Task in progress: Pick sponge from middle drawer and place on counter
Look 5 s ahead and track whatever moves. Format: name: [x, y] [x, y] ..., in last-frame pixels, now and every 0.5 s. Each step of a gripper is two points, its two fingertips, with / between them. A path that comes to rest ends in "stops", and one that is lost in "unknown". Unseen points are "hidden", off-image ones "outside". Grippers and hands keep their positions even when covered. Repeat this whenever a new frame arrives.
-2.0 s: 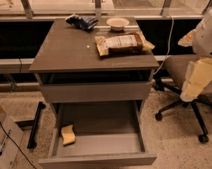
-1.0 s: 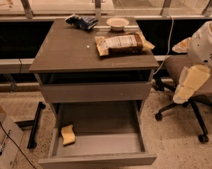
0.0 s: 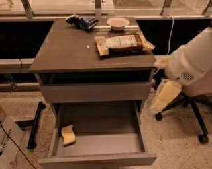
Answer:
robot gripper: [153, 111]/[154, 65] [132, 116]/[137, 77] [117, 120]/[123, 89] [113, 121]/[121, 91] [104, 122]/[112, 94] [96, 124]/[106, 98] [93, 126]/[102, 101] [91, 129]/[99, 104] [86, 134]/[94, 109] [79, 139]/[86, 115] [73, 145]/[78, 120]

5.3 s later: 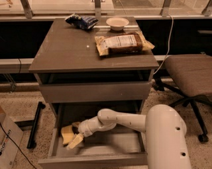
yellow sponge: [68, 135] [68, 136] [68, 140] [70, 143] [71, 144] [76, 138] [85, 132] [94, 119] [98, 95] [103, 71] [104, 56]
robot gripper: [68, 148]/[73, 124] [64, 147]/[69, 126] [62, 142]/[64, 132] [64, 141]/[65, 135] [66, 141]/[66, 135] [71, 135]/[72, 130] [80, 127]/[81, 123] [88, 114]/[89, 110] [91, 90]/[93, 85] [94, 66]/[96, 60] [95, 50]/[97, 44]

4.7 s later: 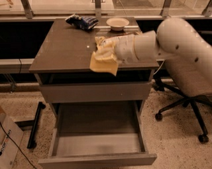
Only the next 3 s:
yellow sponge: [104, 63] [104, 57] [103, 57] [94, 55] [87, 52] [84, 51] [80, 50]
robot gripper: [95, 58]/[97, 51] [95, 50]/[97, 44] [94, 50]/[95, 45] [86, 48]/[87, 43] [80, 46]/[81, 41] [77, 45]/[78, 40] [74, 44]/[75, 39]

